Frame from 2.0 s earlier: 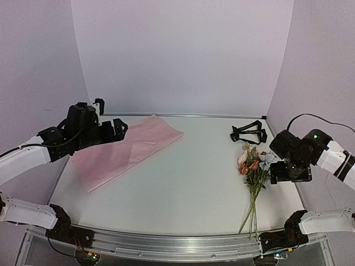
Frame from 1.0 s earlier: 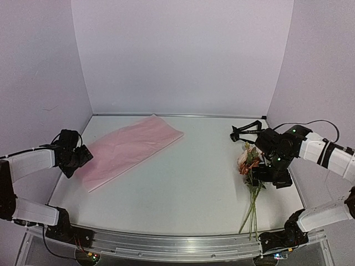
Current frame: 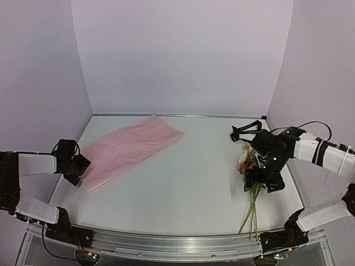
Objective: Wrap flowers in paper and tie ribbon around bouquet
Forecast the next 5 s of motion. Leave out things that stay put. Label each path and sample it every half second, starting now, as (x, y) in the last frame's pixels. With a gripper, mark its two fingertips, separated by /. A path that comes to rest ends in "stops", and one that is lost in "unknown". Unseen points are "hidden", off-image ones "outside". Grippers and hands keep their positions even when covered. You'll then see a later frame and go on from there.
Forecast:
pink wrapping paper: (125, 151) (130, 147) (141, 147) (150, 149) (152, 154) (152, 154) (152, 154) (152, 154) (152, 153) (151, 151) (138, 141)
left gripper: (90, 163)/(76, 185) (88, 166)/(84, 172) (105, 162)/(103, 166) (119, 166)/(118, 168) (121, 176)/(117, 183) (117, 174)/(110, 188) (125, 177)/(121, 191) (130, 176)/(127, 190) (132, 176)/(129, 186) (131, 173)/(129, 177) (131, 144)/(130, 147)
right gripper: (245, 191)/(268, 192) (243, 192)/(267, 193) (235, 190)/(258, 191) (219, 185)/(242, 188) (195, 178)/(217, 182) (183, 174)/(205, 181) (181, 174)/(203, 181) (181, 174)/(202, 182) (182, 176)/(204, 183) (185, 177)/(206, 183) (193, 171)/(215, 176)

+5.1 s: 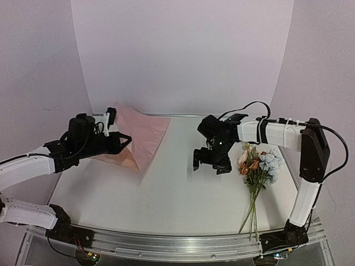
pink wrapping paper: (136, 140) (147, 166) (149, 173) (150, 176) (151, 177) (156, 178) (163, 176) (174, 169) (174, 168) (167, 168) (167, 170)
left gripper: (131, 138)/(130, 141) (161, 192)/(159, 195) (165, 201)/(159, 206) (164, 193)/(153, 201) (161, 182)/(146, 194) (150, 163)/(138, 172) (148, 164)/(139, 175) (141, 162)/(132, 173) (137, 155)/(128, 165) (137, 147)/(127, 155) (143, 143)/(132, 151)
right gripper: (195, 170)/(217, 174) (192, 161)/(215, 167) (187, 161)/(205, 165) (182, 166)/(191, 168) (179, 171)/(182, 171) (186, 170)/(189, 171) (199, 168)/(201, 168) (220, 182)/(223, 183) (213, 197)/(216, 197) (194, 203)/(202, 204) (198, 194)/(221, 196)

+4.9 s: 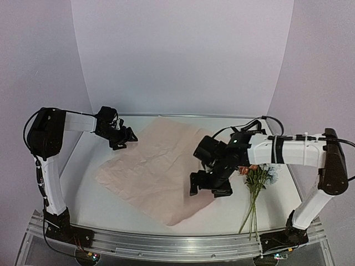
pink wrapping paper: (165, 168) (170, 173) (168, 173) (164, 172) (164, 174) (163, 174) stops
left gripper: (138, 140)/(126, 147) (157, 152)/(145, 159) (168, 166)/(156, 173) (164, 171)/(152, 178) (158, 174)/(146, 180) (149, 183)/(138, 189) (144, 179)/(132, 185) (144, 176)/(132, 182) (146, 166)/(133, 172) (146, 161)/(134, 167) (168, 166)/(155, 171)
right gripper: (191, 195)/(215, 197) (215, 192)/(237, 195) (217, 182)/(232, 187) (220, 185)/(222, 186) (213, 189)/(216, 190) (208, 190)/(211, 191) (207, 192)/(214, 193) (219, 192)/(235, 193) (240, 199)/(255, 200) (248, 200)/(260, 201) (250, 198)/(254, 198)

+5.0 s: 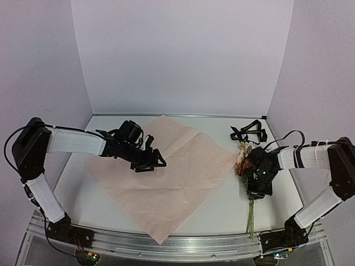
pink wrapping paper: (161, 174) (161, 174) (163, 175) (165, 177) stops
bunch of artificial flowers: (254, 175) (262, 166) (259, 157) (253, 148) (230, 137) (179, 126) (171, 135) (168, 142) stops
left gripper: (166, 165)/(154, 170) (189, 175)/(176, 178) (193, 175)/(179, 178) (194, 173)/(179, 176) (180, 170)/(165, 174) (142, 163)/(130, 170) (139, 168)/(127, 175) (136, 170)/(124, 178) (135, 169)/(124, 176) (134, 166)/(122, 174) (131, 163)/(119, 171)
right gripper: (250, 198)/(254, 199) (259, 192)/(262, 192) (256, 182)/(259, 183) (251, 172)/(254, 172) (227, 160)/(231, 161) (175, 146)/(179, 147) (168, 155)/(172, 155) (165, 156)/(171, 157) (171, 158)/(183, 160) (183, 195)/(195, 196) (187, 241)/(195, 240)

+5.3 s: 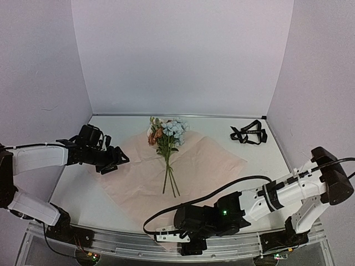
pink wrapping paper: (166, 178) (166, 179) (166, 180) (165, 182) (166, 179) (166, 174) (166, 171) stops
left gripper: (129, 161)/(117, 169) (128, 160)/(116, 168) (127, 160)/(115, 168) (126, 160)/(114, 168) (124, 159)/(111, 167) (124, 157)/(112, 164) (132, 164)/(122, 169) (144, 177)/(135, 180) (148, 182)/(140, 185) (156, 186)/(148, 189) (162, 196)/(155, 197)
right gripper: (183, 254)/(190, 253) (172, 257)/(176, 256) (170, 255)/(173, 255) (167, 253)/(170, 254) (161, 212)/(164, 213) (155, 171)/(158, 172) (156, 161)/(159, 163) (159, 160)/(162, 162) (160, 157)/(170, 164) (187, 163)/(196, 168) (202, 192)/(213, 191)

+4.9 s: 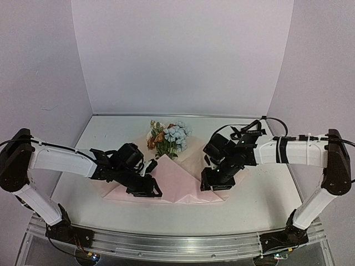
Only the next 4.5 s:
left gripper: (162, 196)/(155, 197) (159, 198)/(153, 199) (153, 197)/(146, 199) (144, 195)/(137, 196) (139, 195)/(133, 197) (128, 195)/(123, 198) (119, 190)/(113, 193) (125, 185)/(120, 188) (169, 192)/(164, 194) (192, 196)/(187, 197)
right gripper: (202, 191)/(214, 190) (199, 197)/(207, 198) (199, 200)/(205, 201) (200, 200)/(206, 202) (201, 201)/(206, 202) (201, 201)/(206, 202) (206, 201)/(213, 203) (216, 201)/(226, 204) stops

